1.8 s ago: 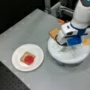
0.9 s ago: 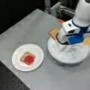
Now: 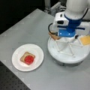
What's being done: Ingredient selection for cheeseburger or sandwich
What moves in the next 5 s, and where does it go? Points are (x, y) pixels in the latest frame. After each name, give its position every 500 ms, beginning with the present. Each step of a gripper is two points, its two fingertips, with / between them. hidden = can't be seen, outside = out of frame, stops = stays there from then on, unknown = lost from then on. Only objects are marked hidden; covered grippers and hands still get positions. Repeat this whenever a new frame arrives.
gripper: (61, 36)/(75, 38) (57, 30)/(70, 32) (53, 25)/(65, 27) (52, 22)/(60, 23) (52, 22)/(58, 21) (51, 24)/(56, 21) (52, 25)/(56, 20) (52, 27)/(56, 22) (51, 29)/(54, 23) (52, 31)/(54, 25) (52, 32)/(55, 25)

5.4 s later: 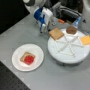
plain bread slice: (56, 34) (56, 34) (56, 34) (56, 34) (56, 33) (57, 33) (57, 33) (55, 32) (51, 29) (48, 28) (42, 31)
gripper: (53, 32)/(55, 26) (53, 33)/(56, 26) (54, 32)/(56, 26) (53, 33)/(55, 26) (53, 32)/(55, 26) (54, 30)/(54, 29) (54, 30)/(54, 29) (52, 29)/(52, 28) (48, 27)/(48, 26) (44, 25)/(45, 24) (39, 29)/(39, 28)

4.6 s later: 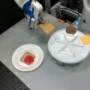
plain bread slice: (47, 27) (41, 32) (31, 38) (27, 41) (24, 45) (22, 49) (21, 52) (22, 52) (22, 53) (24, 53) (26, 53)
gripper: (43, 25)/(44, 24) (37, 30)/(37, 29) (27, 35)/(28, 34) (22, 39)/(23, 38) (20, 43)/(20, 42) (18, 47)/(18, 46) (18, 48)/(18, 48) (18, 50)/(19, 49) (18, 50)/(19, 50) (20, 50)/(21, 50) (23, 50)/(23, 49)

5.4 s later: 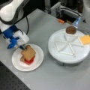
plain bread slice: (28, 53) (28, 53) (28, 53) (27, 54) (27, 55) (27, 56) (27, 56) (26, 56) (28, 56) (30, 53) (30, 52)
gripper: (25, 50)/(26, 50) (26, 51)/(27, 50) (25, 50)/(26, 50) (24, 51)/(25, 51) (23, 52)/(24, 52) (24, 52)/(25, 52) (24, 52)/(25, 52) (24, 53)/(24, 53) (22, 53)/(26, 53) (20, 52)/(27, 52) (20, 51)/(27, 50)

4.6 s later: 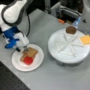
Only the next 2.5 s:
gripper: (20, 52)/(27, 52) (20, 50)/(27, 50) (21, 47)/(27, 47) (22, 48)/(31, 53) (27, 46)/(39, 53) (33, 46)/(46, 52)

